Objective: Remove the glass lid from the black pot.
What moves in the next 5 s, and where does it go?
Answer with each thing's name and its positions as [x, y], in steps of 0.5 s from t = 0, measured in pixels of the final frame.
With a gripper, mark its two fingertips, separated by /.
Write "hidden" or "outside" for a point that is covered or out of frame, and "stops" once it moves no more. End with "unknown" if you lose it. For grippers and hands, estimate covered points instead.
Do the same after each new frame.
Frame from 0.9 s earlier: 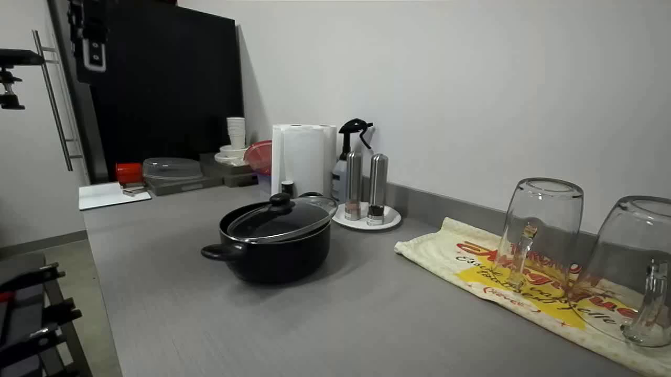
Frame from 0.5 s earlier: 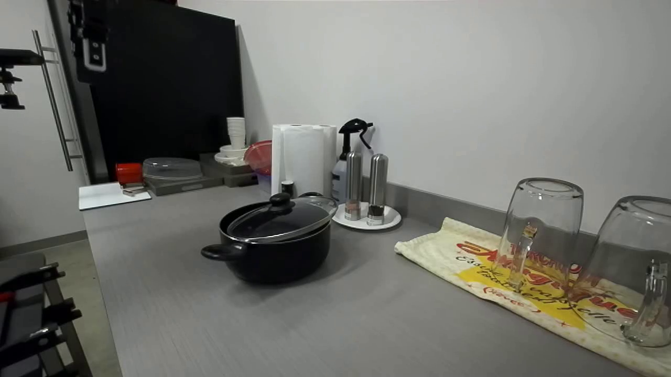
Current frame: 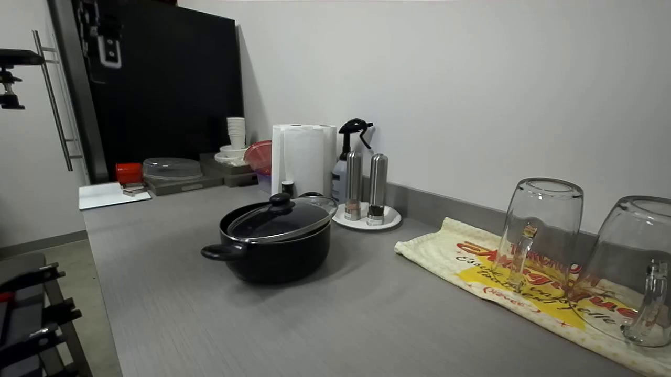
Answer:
gripper: [113, 64]/[103, 80] [213, 57]/[196, 76] [276, 109]/[256, 125] [299, 140]/[278, 152] [297, 167]/[276, 176] [291, 176]/[270, 182] [284, 182]/[265, 186] [282, 192]/[263, 195] [283, 192]/[266, 194] [286, 194]/[272, 195] [284, 200]/[271, 200]

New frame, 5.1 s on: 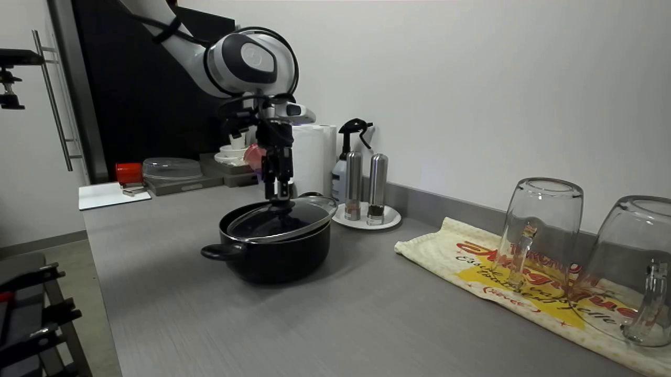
glass lid with black knob: [282, 219] [282, 219] [282, 218] [281, 185] [263, 159] [221, 158] [179, 181] [180, 204] [186, 210] [191, 213] [194, 215]
gripper: [283, 201]/[271, 201] [280, 205]/[274, 204] [280, 204]/[274, 204] [280, 171]/[272, 172] [262, 146]/[253, 148] [224, 147]/[212, 148] [188, 170]/[174, 170] [188, 193]/[173, 195] [195, 200]/[181, 202] [198, 200]/[184, 202] [200, 204]/[186, 206]

